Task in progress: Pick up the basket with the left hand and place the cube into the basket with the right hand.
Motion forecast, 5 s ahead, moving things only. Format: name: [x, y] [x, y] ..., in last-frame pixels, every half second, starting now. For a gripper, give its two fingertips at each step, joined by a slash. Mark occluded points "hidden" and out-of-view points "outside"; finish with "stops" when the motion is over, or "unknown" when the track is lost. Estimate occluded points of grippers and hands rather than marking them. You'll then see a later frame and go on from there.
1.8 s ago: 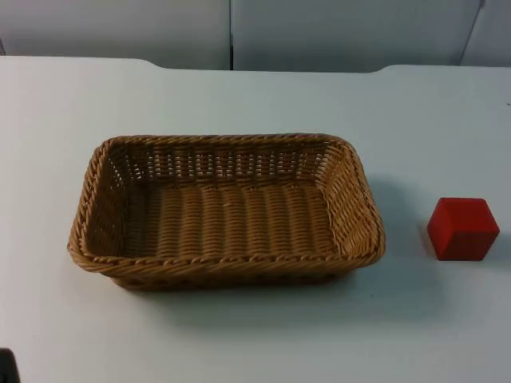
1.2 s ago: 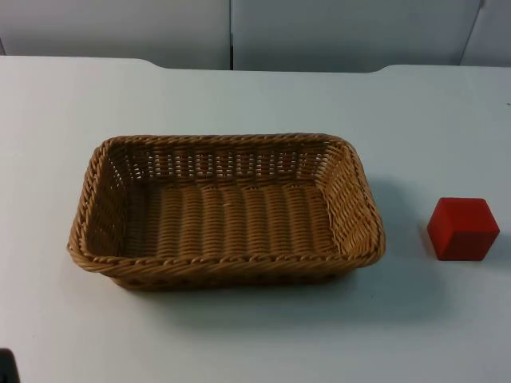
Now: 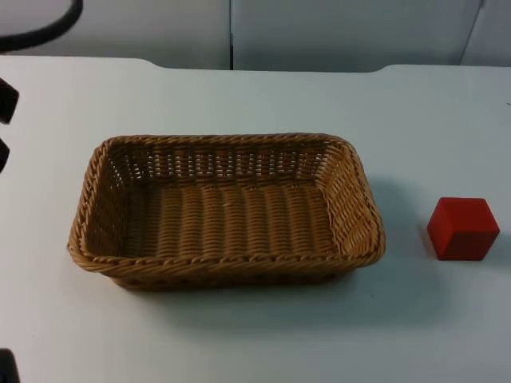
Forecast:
brown wicker basket: [227, 211] [227, 211] [228, 210] [230, 209] [232, 209] [227, 205] [217, 199] [201, 161] [187, 114] [185, 110] [182, 106]
left gripper: [0, 173]/[0, 177] [54, 171]/[19, 175] [93, 173]/[40, 177] [111, 182]/[63, 185] [128, 191]/[86, 192] [126, 189]/[91, 189] [111, 179]/[84, 179] [89, 152]/[66, 151] [68, 120]/[45, 119] [67, 117]/[44, 117] [65, 114]/[42, 114]

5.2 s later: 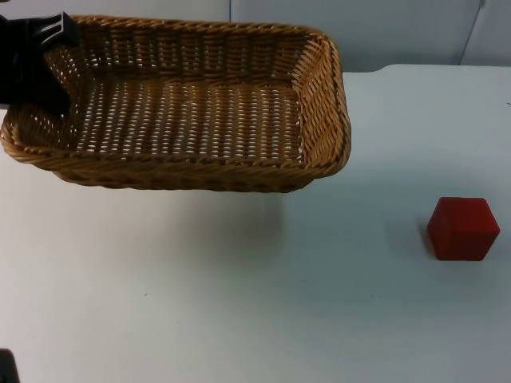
brown wicker basket: [180, 105] [180, 105] [180, 105] [180, 104] [179, 104] [179, 103] [177, 101] [173, 97] stops
red cube: [463, 229] [463, 229] [463, 229] [463, 229] [463, 229] [463, 229] [463, 229] [463, 229] [466, 226] [469, 222] [473, 218]
left gripper: [64, 113]/[42, 113] [64, 113]/[41, 113] [63, 113]/[41, 113] [63, 112]/[41, 112] [63, 112]/[41, 112] [62, 111]/[40, 111] [62, 109]/[39, 109] [59, 106]/[36, 106] stops
right gripper: outside outside outside outside outside [465, 169]/[509, 174] [459, 202]/[509, 206] [437, 220]/[509, 225] [440, 221]/[508, 225] [449, 217]/[507, 219] [458, 212]/[506, 214]

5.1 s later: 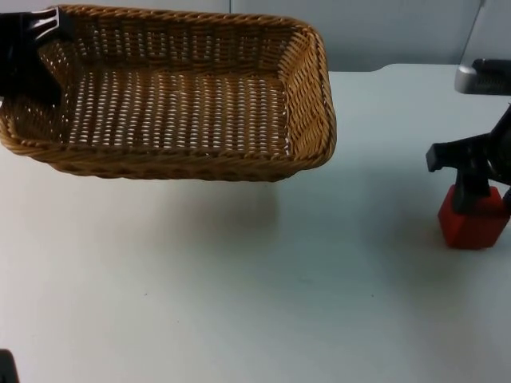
brown wicker basket: [170, 94] [170, 94] [170, 94] [169, 93] [169, 93] [169, 94] [167, 96] [166, 98] [165, 99] [175, 113] [198, 148]
red cube: [473, 217] [459, 72] hidden hidden [212, 51] [235, 78] [245, 104] [256, 131] [258, 136] [266, 147] [285, 172]
left gripper: [56, 104]/[34, 105] [56, 104]/[34, 105] [55, 103]/[33, 104] [55, 102]/[33, 103] [55, 102]/[33, 103] [55, 102]/[33, 103] [54, 103]/[32, 103] [54, 104]/[31, 104] [54, 104]/[31, 104] [66, 107]/[40, 111] [98, 116]/[62, 128]
right gripper: [460, 211]/[505, 213] [447, 62]/[494, 65] outside outside [204, 39]/[254, 39] [220, 60]/[270, 55] outside outside outside outside outside

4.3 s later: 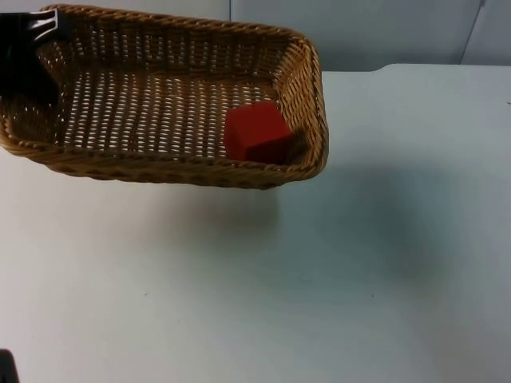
brown wicker basket: [165, 99] [189, 134] [212, 169] [224, 193] stops
red cube: [258, 136] [278, 162] [297, 188] [311, 200] stops
left gripper: [54, 104]/[31, 104] [85, 113]/[53, 121] [117, 122]/[75, 138] [134, 120]/[86, 145] outside outside outside outside outside outside outside

